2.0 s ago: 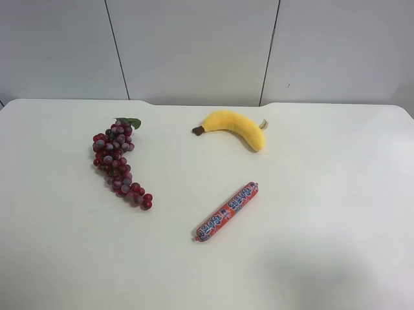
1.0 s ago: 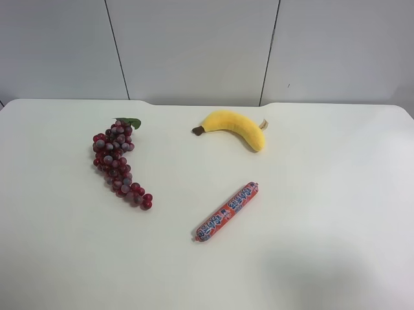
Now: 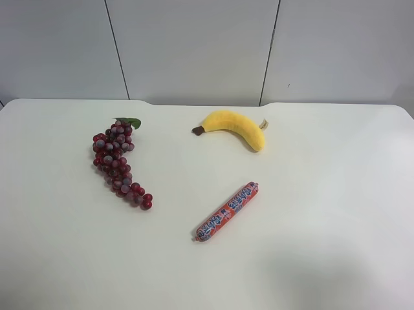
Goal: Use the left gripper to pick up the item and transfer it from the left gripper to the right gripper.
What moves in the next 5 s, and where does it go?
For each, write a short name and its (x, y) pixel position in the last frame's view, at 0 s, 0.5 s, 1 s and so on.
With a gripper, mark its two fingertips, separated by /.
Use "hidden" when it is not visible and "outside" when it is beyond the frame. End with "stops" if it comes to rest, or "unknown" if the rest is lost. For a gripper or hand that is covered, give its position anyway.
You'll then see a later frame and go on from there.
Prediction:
bunch of red grapes: (118, 162) (118, 162) (118, 162) (118, 162) (118, 162) (118, 163) (118, 165) (116, 162) (113, 158) (96, 179) (99, 170)
left gripper: outside (50, 175)/(2, 195) (109, 166)/(46, 185) (136, 178)/(81, 199) (144, 185)/(94, 207) (140, 189)/(104, 206) (131, 193)/(113, 201) (124, 184)/(110, 190) (118, 173)/(106, 180) (95, 167)/(85, 173) (95, 146)/(86, 153)

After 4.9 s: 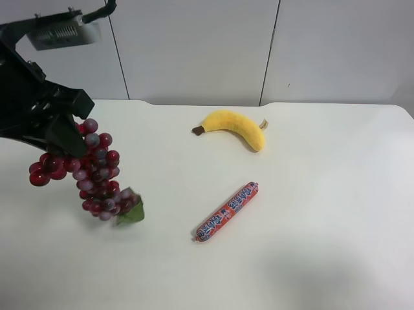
bunch of red grapes: (92, 172) (139, 156) (186, 148) (197, 146) (196, 150) (196, 150) (197, 129) (199, 101) (201, 99) (203, 104) (192, 109)
left gripper: (88, 151)/(80, 157) (131, 119)/(121, 129) (176, 108)/(165, 120) (188, 106)/(176, 118) (189, 104)/(178, 116) (190, 103)/(178, 115) (191, 80)/(179, 91) (191, 42)/(178, 55) (191, 42)/(178, 55) (196, 46)/(183, 59) (196, 47)/(183, 61)
right gripper: outside outside outside outside outside outside (337, 146)/(384, 100) (226, 150)/(268, 101) (176, 164)/(223, 110) (166, 159)/(216, 106) (180, 139)/(192, 126)

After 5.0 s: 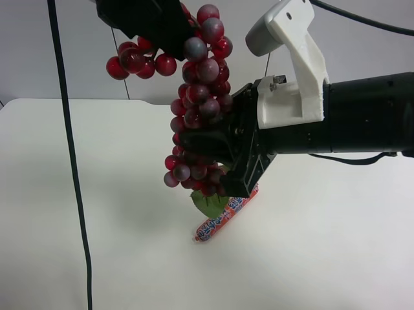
bunch of red grapes: (192, 108) (189, 120) (182, 129) (181, 145) (181, 149) (181, 148) (183, 146) (185, 144) (202, 136) (220, 124) (249, 79)
left gripper: (194, 47)/(182, 60) (200, 46)/(181, 67) (182, 44)/(162, 60) (108, 8)/(97, 18) outside outside outside outside outside outside outside
right gripper: (180, 139)/(191, 125) (180, 141)/(192, 127) (180, 141)/(192, 127) (180, 141)/(192, 127) (180, 141)/(192, 127) (181, 140)/(193, 126) (183, 139)/(194, 125) (185, 138)/(196, 124) (202, 129)/(211, 117) (222, 118)/(229, 107) (244, 81)/(251, 71)

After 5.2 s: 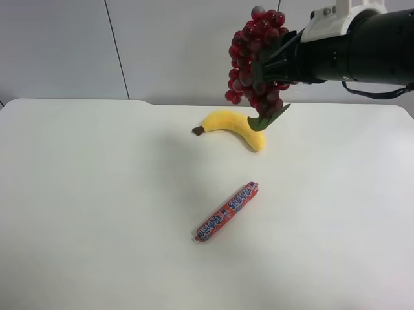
bunch of red grapes: (259, 65) (247, 66) (257, 61) (284, 78) (340, 110) (339, 141) (327, 172) (325, 188) (322, 191) (315, 194) (307, 197)
right gripper: (252, 69)/(258, 59) (244, 72)/(251, 61) (255, 67)/(261, 56) (281, 67)/(287, 59) (336, 97)/(342, 88) (336, 128)/(344, 123) (322, 164)/(333, 161) (321, 184)/(334, 182) (320, 184)/(360, 182) (337, 166)/(384, 165) (368, 146)/(406, 145)

